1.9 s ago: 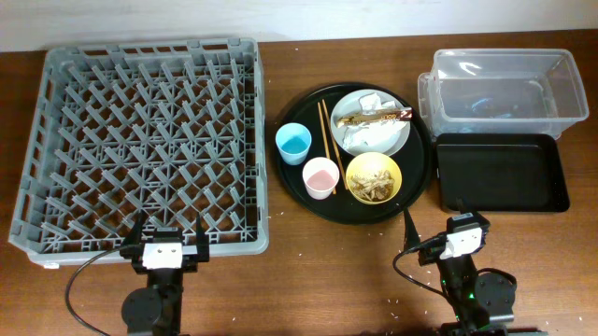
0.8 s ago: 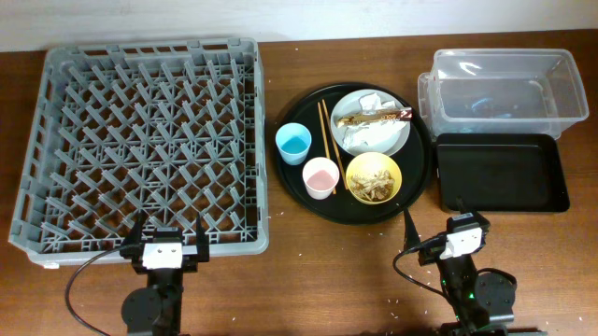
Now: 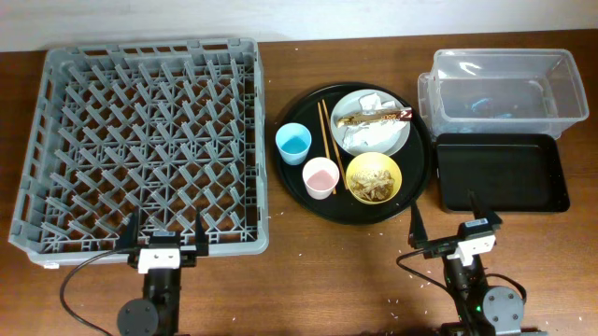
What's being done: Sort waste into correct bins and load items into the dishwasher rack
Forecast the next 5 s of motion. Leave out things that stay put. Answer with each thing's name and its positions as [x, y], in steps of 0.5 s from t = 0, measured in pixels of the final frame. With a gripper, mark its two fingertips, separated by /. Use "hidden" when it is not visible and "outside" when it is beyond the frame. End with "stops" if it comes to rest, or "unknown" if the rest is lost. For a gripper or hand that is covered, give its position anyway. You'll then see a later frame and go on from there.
gold snack wrapper: [374, 117] [374, 117] [374, 117] [374, 117] [373, 117] [375, 119] hidden hidden [482, 86] stops
crumpled white napkin: [371, 125] [371, 125] [371, 125] [371, 125] [371, 125] [379, 125] [419, 119] [459, 113] [471, 106] stops
yellow bowl: [374, 178] [374, 178] [374, 178] [374, 178] [374, 178] [374, 178] [374, 178] [374, 178] [374, 178] [379, 181] [391, 161]
food scraps: [373, 185] [373, 185] [373, 185] [373, 185] [373, 185] [373, 185] [373, 185] [373, 185] [373, 185] [378, 187] [393, 167]
robot's left gripper: [139, 207]/[194, 207] [116, 177]/[180, 178] [134, 91]/[190, 100] [162, 108]/[207, 113] stops
robot's right gripper: [415, 199]/[468, 187] [433, 153]/[494, 140] [392, 96]/[438, 79] [361, 90]/[396, 115] [357, 110]/[382, 132] [374, 108]/[374, 108] [491, 59]/[500, 71] [416, 91]/[457, 108] [344, 161]/[369, 168] [349, 174]/[357, 177] [360, 160]/[360, 160]

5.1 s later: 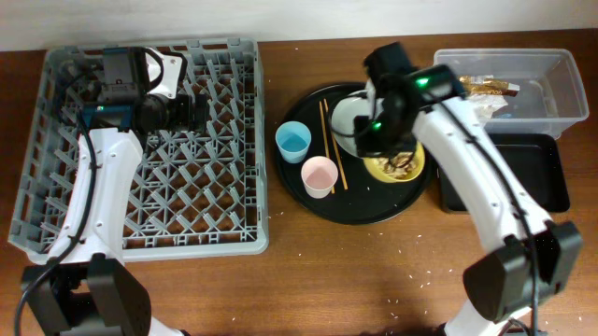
yellow bowl: [393, 156] [473, 125] [489, 145] [495, 153] [467, 142] [400, 157] [385, 183] stops
food scraps: [396, 162] [482, 141] [487, 174] stops
pink cup: [320, 176] [320, 176] [320, 176] [320, 176] [320, 176] [320, 176] [320, 176] [320, 176] [317, 172] [327, 139] [295, 102]
robot's left gripper: [161, 103]/[207, 109] [161, 103]/[207, 109] [161, 103]/[207, 109] [161, 103]/[207, 109] [161, 103]/[207, 109] [161, 103]/[207, 109] [161, 103]/[207, 109] [174, 113]/[217, 118] [176, 116]/[219, 121] [206, 116]/[241, 117] [256, 112]/[255, 114]
robot's right gripper: [368, 151]/[368, 151] [464, 118]/[464, 118] [489, 144]/[490, 144] [508, 147]/[508, 148] [509, 144]/[509, 144] [356, 163]/[356, 163] [356, 181]/[370, 180] [320, 149]/[340, 149] [330, 166]/[335, 166] [349, 140]/[349, 140] [318, 97]/[318, 97]

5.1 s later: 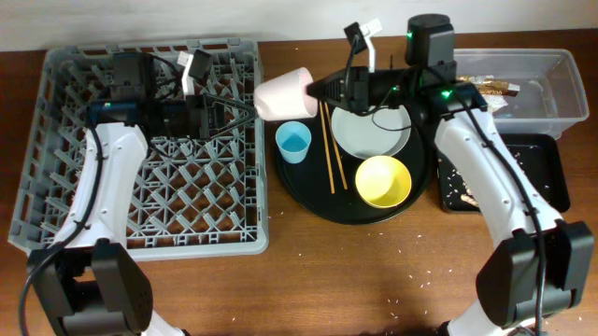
pink cup: [286, 95] [263, 104] [261, 103] [233, 94] [212, 100] [223, 163] [238, 195] stops
blue cup: [293, 142] [293, 142] [293, 142] [293, 142] [293, 142] [293, 142] [293, 142] [293, 142] [291, 130] [286, 111] [281, 93]
robot's left gripper: [258, 112]/[256, 114] [269, 116]/[267, 118] [268, 111]/[266, 115] [266, 109]/[264, 112] [212, 92]/[221, 86] [207, 169]/[239, 168] [220, 186]/[249, 187] [207, 156]/[255, 156] [195, 132]/[242, 124] [257, 109]/[286, 105] [275, 102]/[288, 101]
robot's right gripper: [308, 91]/[308, 91] [283, 102]/[283, 102] [284, 105]/[284, 105] [280, 111]/[280, 111] [287, 116]/[306, 115] [345, 117]/[374, 123] [341, 120]/[372, 125] [312, 124]/[345, 127] [315, 143]/[315, 143] [333, 97]/[333, 97] [293, 92]/[293, 92]

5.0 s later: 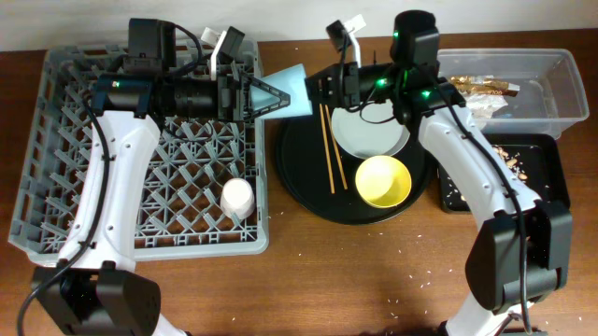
yellow bowl: [383, 181] [383, 181] [383, 181] [383, 181] [383, 181] [383, 181] [383, 181] [383, 181] [383, 181] [383, 182] [361, 166]
blue cup: [282, 93] [279, 92] [277, 91] hidden [222, 141] [231, 146] stops
robot's left gripper: [275, 102]/[288, 101] [276, 101]/[286, 101] [271, 99]/[281, 99] [202, 140]/[232, 139] [204, 134]/[233, 132] [224, 145]/[251, 144] [216, 150]/[253, 150] [242, 104]/[281, 102] [339, 148]/[369, 156] [358, 161]/[373, 166] [359, 175]/[359, 175]
robot's right gripper: [295, 91]/[295, 91] [280, 95]/[280, 95] [280, 90]/[285, 90] [332, 101]/[347, 108] [333, 106]/[349, 113] [333, 106]/[349, 113] [335, 108]/[352, 115] [401, 130]/[450, 134] [490, 145]/[538, 173] stops

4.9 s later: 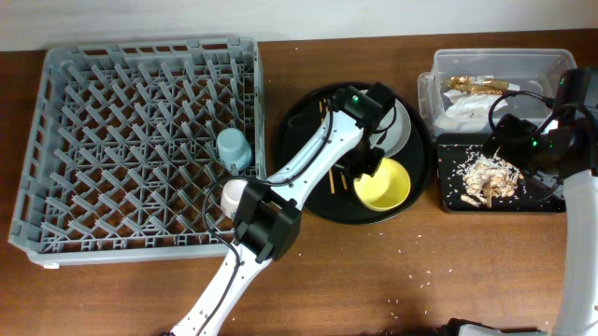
yellow bowl: [382, 184] [225, 50] [196, 35] [179, 62] [185, 60] [191, 58] [196, 56] [195, 57] [195, 57] [198, 60] [219, 68]
robot's left gripper: [362, 176]/[362, 176] [184, 49]/[184, 49] [138, 35]/[138, 35] [127, 105]/[127, 105] [160, 52]/[160, 52] [194, 57]/[194, 57] [181, 60]/[181, 60] [195, 68]/[195, 68] [199, 65]/[199, 65] [180, 63]/[180, 63] [202, 68]/[204, 67]

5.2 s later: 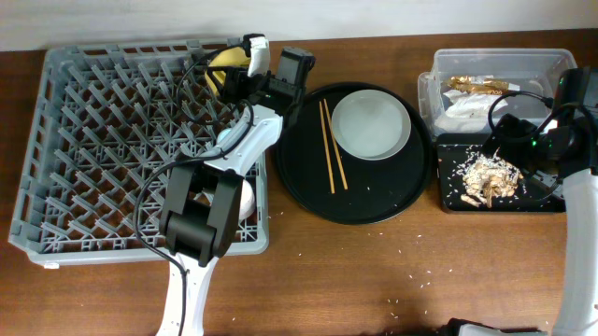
yellow bowl: [227, 72] [231, 89] [236, 90] [236, 90] [236, 90] [236, 90] hidden [236, 90] stops
light grey plate: [370, 124] [370, 124] [370, 124] [371, 124] [375, 129] [365, 130] [264, 39] [178, 42] [181, 55] [185, 67] [188, 77]
robot's left gripper: [208, 69]/[224, 68] [230, 76]/[252, 82] [311, 103]/[340, 107] [328, 134]/[344, 135] [338, 139]/[346, 140] [347, 141]/[347, 141] [223, 26]/[223, 26] [151, 49]/[151, 49] [154, 42]/[194, 56] [305, 117]/[340, 126] [310, 154]/[335, 159]

